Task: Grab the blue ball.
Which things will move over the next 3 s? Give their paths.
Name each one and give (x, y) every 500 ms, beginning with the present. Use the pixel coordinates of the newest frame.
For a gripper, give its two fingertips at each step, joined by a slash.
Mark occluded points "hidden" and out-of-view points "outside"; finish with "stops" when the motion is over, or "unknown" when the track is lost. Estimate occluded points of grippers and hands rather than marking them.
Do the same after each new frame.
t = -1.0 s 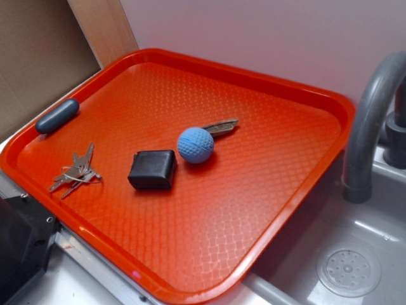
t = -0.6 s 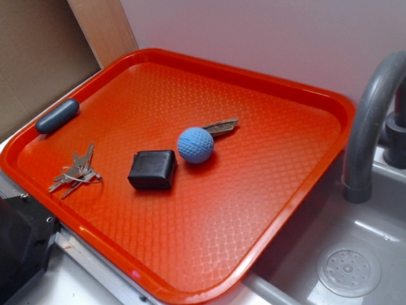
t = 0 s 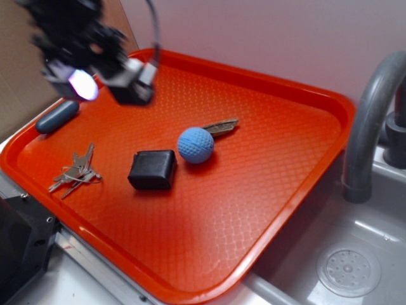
blue ball: (195, 145) (195, 145) (195, 145) (198, 145) (190, 141) (147, 111) (100, 34)
black box: (153, 170) (153, 170) (153, 170) (153, 170) (153, 170) (142, 175) (140, 176)
robot's right gripper: (98, 95)/(141, 99) (117, 105)/(161, 109) (169, 126)/(212, 137) (197, 136)/(240, 149) (186, 136)/(218, 144) (150, 108)/(176, 114) (107, 27)/(132, 31)

